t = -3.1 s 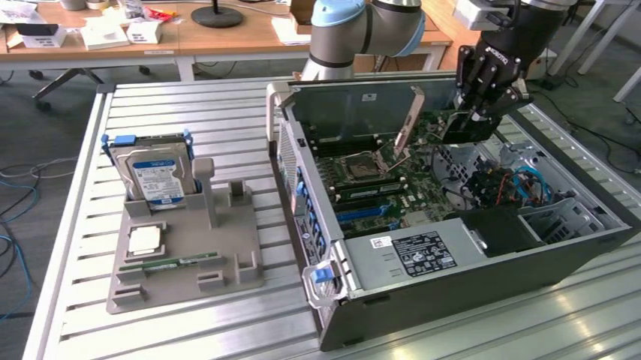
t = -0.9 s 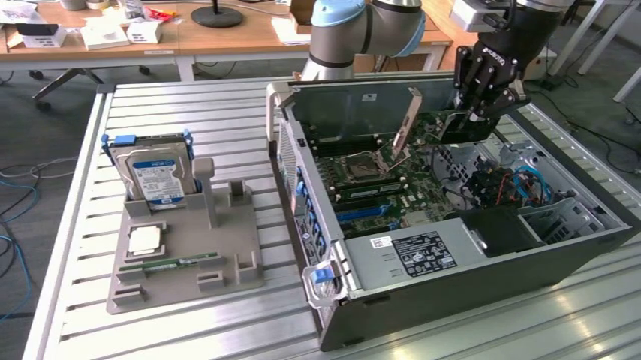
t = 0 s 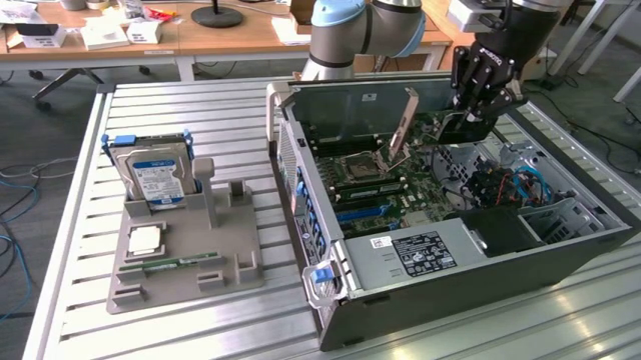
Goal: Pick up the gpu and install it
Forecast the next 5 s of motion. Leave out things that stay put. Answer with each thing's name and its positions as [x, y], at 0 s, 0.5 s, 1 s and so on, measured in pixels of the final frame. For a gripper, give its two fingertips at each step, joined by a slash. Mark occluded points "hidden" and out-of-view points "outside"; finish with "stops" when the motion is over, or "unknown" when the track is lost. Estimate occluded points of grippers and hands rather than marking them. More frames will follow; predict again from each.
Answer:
graphics card: [442, 125] [439, 125] [438, 125] [436, 126] [433, 126] [430, 126] [427, 127] [424, 127] [422, 127] stops
gripper: [455, 122]/[461, 129] [453, 122]/[459, 130] [453, 122]/[459, 130] [451, 123]/[456, 130] [449, 123]/[454, 130] [445, 123]/[451, 131] [443, 124]/[449, 131] [442, 124]/[448, 131] [436, 124]/[442, 132] stops

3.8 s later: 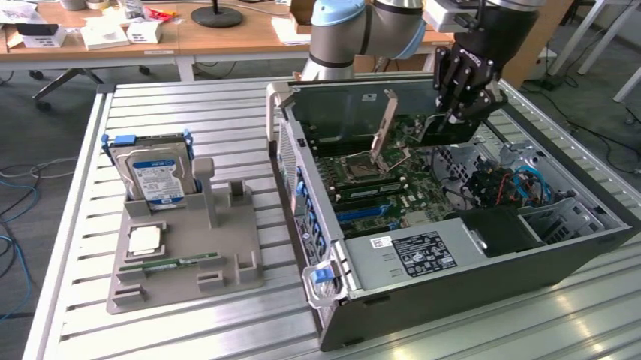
graphics card: [423, 127] [421, 128] [419, 129] [416, 130] [416, 131] [416, 132] [416, 133] [415, 135] [413, 139] [412, 143] [409, 147]
gripper: [439, 124]/[444, 131] [433, 125]/[438, 132] [432, 125]/[437, 132] [432, 126]/[437, 133] [431, 127]/[436, 135] [431, 128]/[436, 135] [431, 128]/[436, 136] [430, 130]/[435, 138] [428, 135]/[433, 142] [426, 139]/[431, 147] [424, 143]/[429, 151]

